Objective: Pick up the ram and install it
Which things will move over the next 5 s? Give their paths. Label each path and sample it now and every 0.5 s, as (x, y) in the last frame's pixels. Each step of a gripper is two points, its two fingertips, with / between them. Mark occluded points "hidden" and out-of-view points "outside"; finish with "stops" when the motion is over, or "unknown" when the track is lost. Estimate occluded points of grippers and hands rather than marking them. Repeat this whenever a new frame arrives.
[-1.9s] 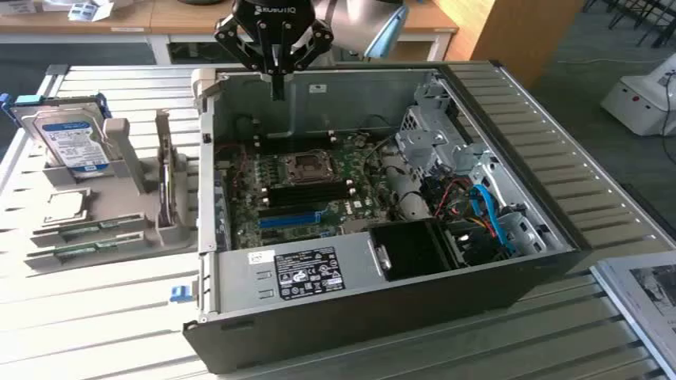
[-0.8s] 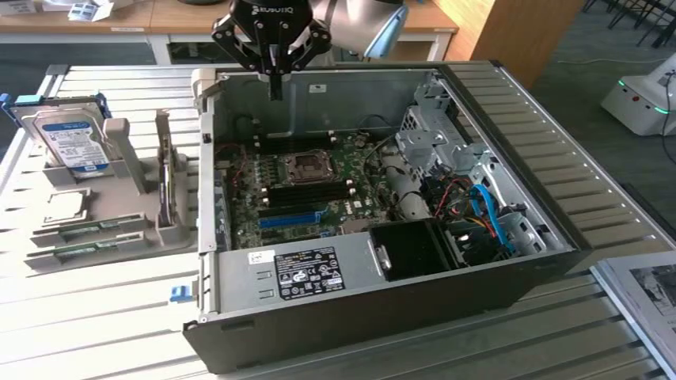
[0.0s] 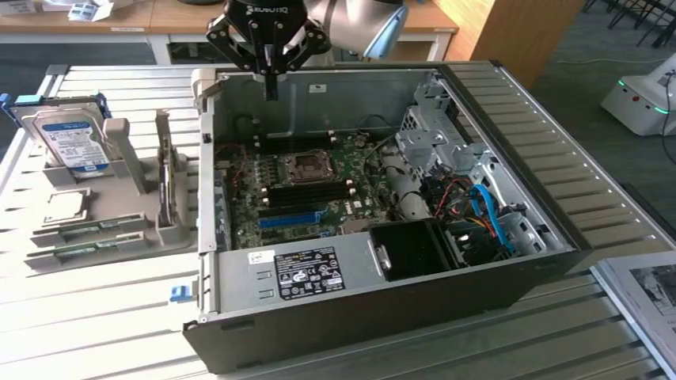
black two-finger gripper: (269, 99)/(276, 99) (266, 99)/(272, 99) (262, 99)/(268, 99) (258, 99)/(265, 99) (256, 99)/(262, 99) (253, 100)/(259, 100) (250, 100)/(257, 100) (247, 100)/(253, 100) (244, 100)/(250, 100) (240, 100)/(246, 100) (237, 100)/(243, 100)

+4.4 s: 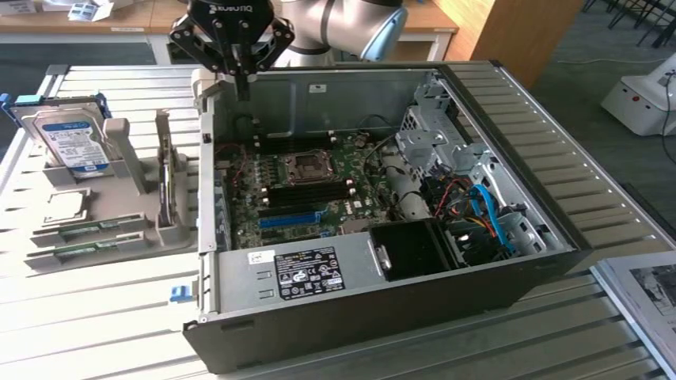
black two-finger gripper: (241, 100)/(247, 100) (237, 100)/(244, 100) (234, 100)/(240, 100) (231, 100)/(237, 100) (227, 100)/(233, 100) (223, 100)/(229, 100) (219, 100)/(226, 100) (217, 100)/(223, 100) (214, 100)/(220, 100) (211, 100)/(217, 100) (207, 100)/(213, 100)

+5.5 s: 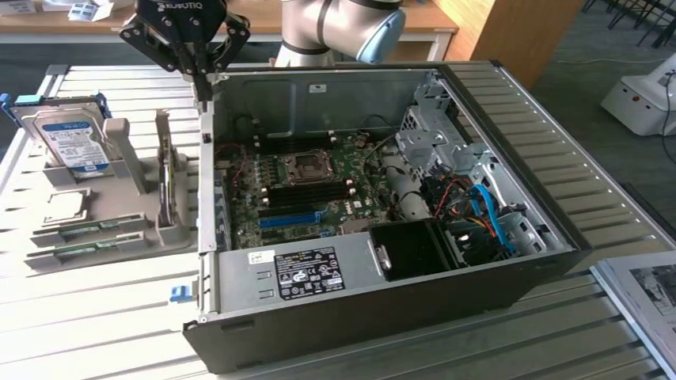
black two-finger gripper: (203, 100)/(209, 100) (198, 100)/(204, 100) (194, 100)/(200, 100) (190, 100)/(196, 100) (186, 100)/(192, 100) (182, 101)/(188, 101) (178, 101)/(184, 101) (174, 101)/(180, 101) (170, 101)/(176, 101) (166, 101)/(173, 101) (162, 101)/(169, 101)

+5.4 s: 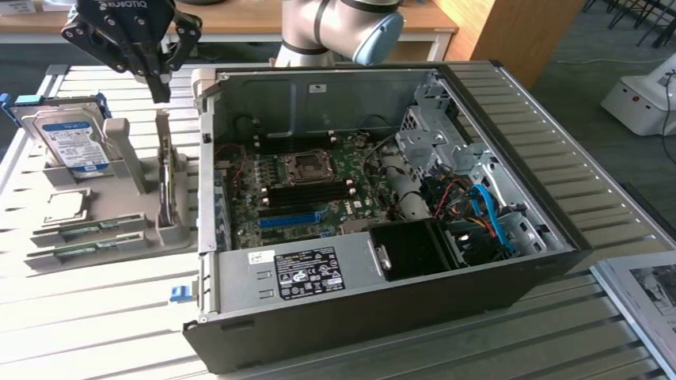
black two-finger gripper: (158, 101)/(166, 101) (154, 102)/(161, 101) (149, 102)/(156, 102) (144, 102)/(151, 102) (138, 103)/(146, 102) (133, 103)/(140, 102) (128, 103)/(135, 102) (123, 103)/(131, 103) (118, 103)/(126, 103) (113, 103)/(120, 103) (108, 104)/(116, 103)

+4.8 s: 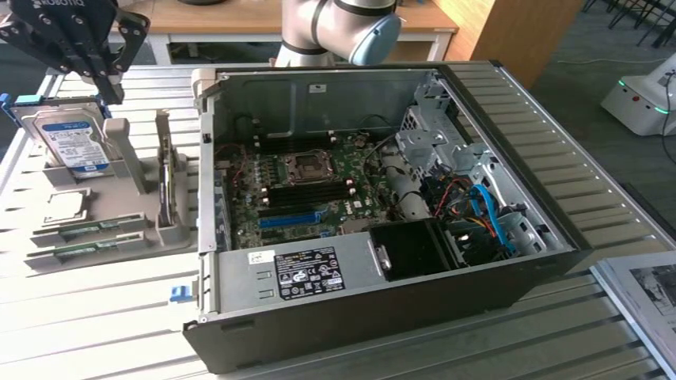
black two-finger gripper: (110, 103)/(117, 103) (106, 104)/(113, 103) (101, 104)/(109, 104) (96, 104)/(103, 104) (91, 105)/(98, 104) (86, 105)/(93, 104) (80, 106)/(87, 105) (74, 106)/(82, 105) (68, 106)/(76, 106) (62, 106)/(71, 106) (57, 107)/(65, 106)

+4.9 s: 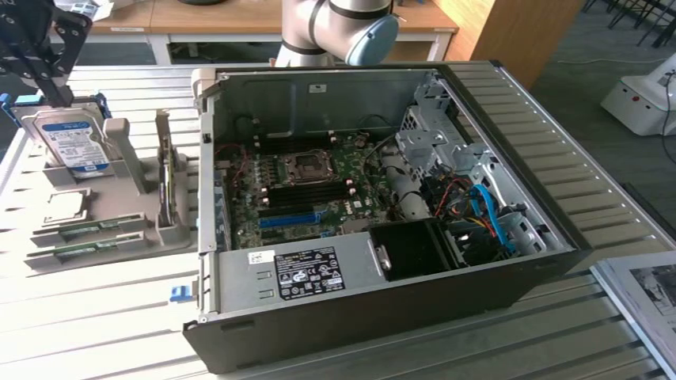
black two-finger gripper: (58, 107)/(67, 106) (53, 107)/(61, 106) (49, 107)/(57, 107) (48, 107)/(56, 107) (48, 108)/(56, 108) (47, 109)/(55, 109) (46, 110)/(55, 110) stops

